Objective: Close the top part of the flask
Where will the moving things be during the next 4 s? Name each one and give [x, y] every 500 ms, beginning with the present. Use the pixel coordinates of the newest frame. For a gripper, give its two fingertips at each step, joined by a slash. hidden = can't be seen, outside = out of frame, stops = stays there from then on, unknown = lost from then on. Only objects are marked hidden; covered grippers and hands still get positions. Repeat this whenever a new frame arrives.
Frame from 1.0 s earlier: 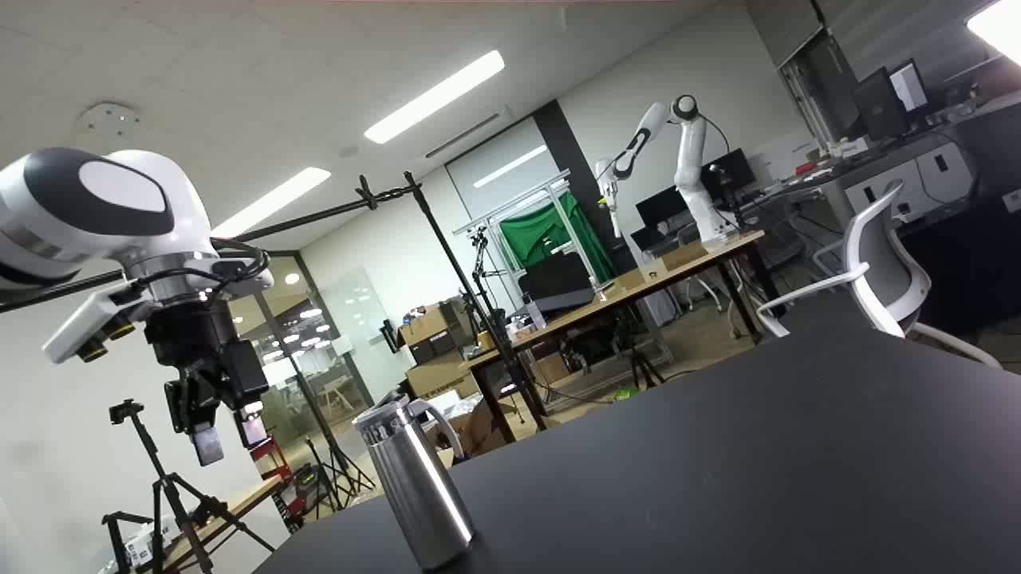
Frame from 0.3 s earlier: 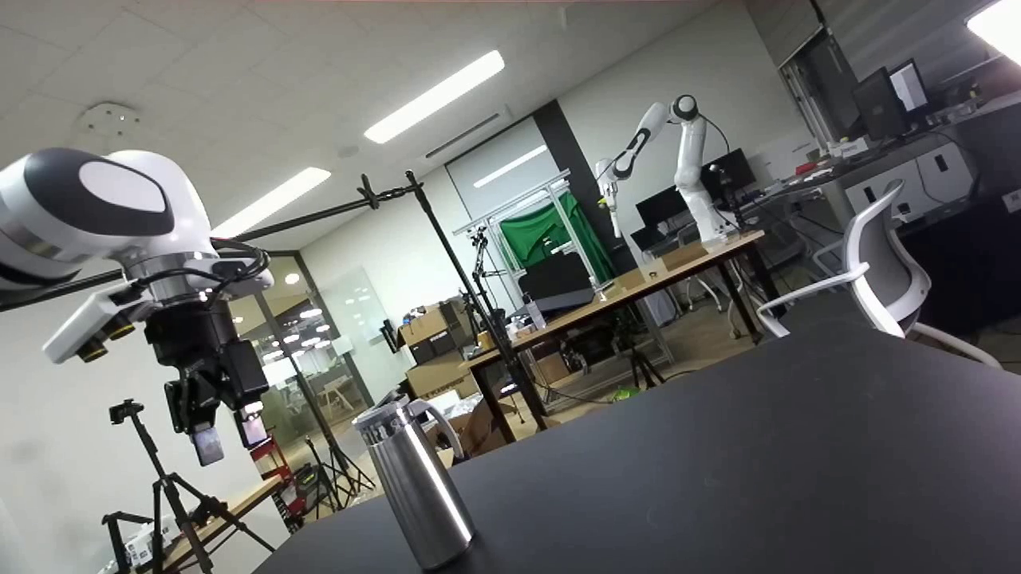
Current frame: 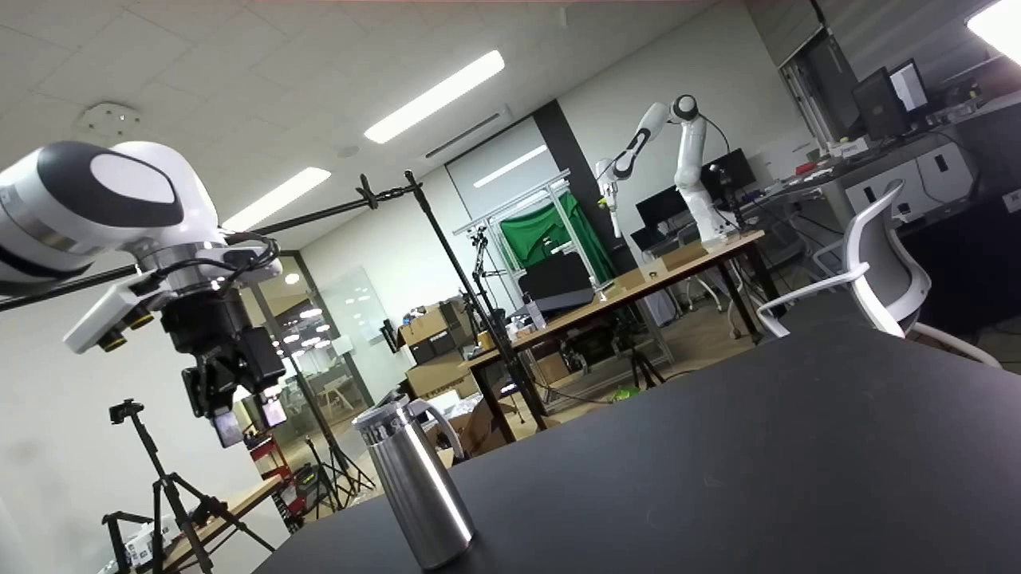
robot gripper: [233, 443]/[278, 424] [324, 372]/[351, 358] [370, 356]/[375, 354] [381, 372]/[386, 371] [390, 385]/[395, 384] [398, 395]/[403, 394] [374, 379]/[382, 376] [346, 363]/[365, 351] [337, 364]/[364, 344]

